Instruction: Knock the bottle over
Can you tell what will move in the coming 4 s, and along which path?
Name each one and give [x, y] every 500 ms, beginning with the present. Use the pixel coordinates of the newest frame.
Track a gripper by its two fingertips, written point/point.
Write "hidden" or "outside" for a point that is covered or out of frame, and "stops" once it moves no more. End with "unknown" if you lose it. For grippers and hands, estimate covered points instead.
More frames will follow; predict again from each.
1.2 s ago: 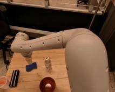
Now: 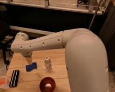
clear plastic bottle with white label: [48, 65] [48, 65] [48, 65] [48, 65] [48, 65] [48, 65] [48, 65] [48, 64] [37, 66]
robot's right gripper: [30, 63]/[29, 50] [30, 63]/[29, 50] [30, 62]/[29, 49] [41, 52]/[41, 40] [63, 56]/[64, 52] [67, 66]/[68, 66] [62, 62]/[62, 61] [55, 56]/[55, 55] [34, 48]/[34, 47]

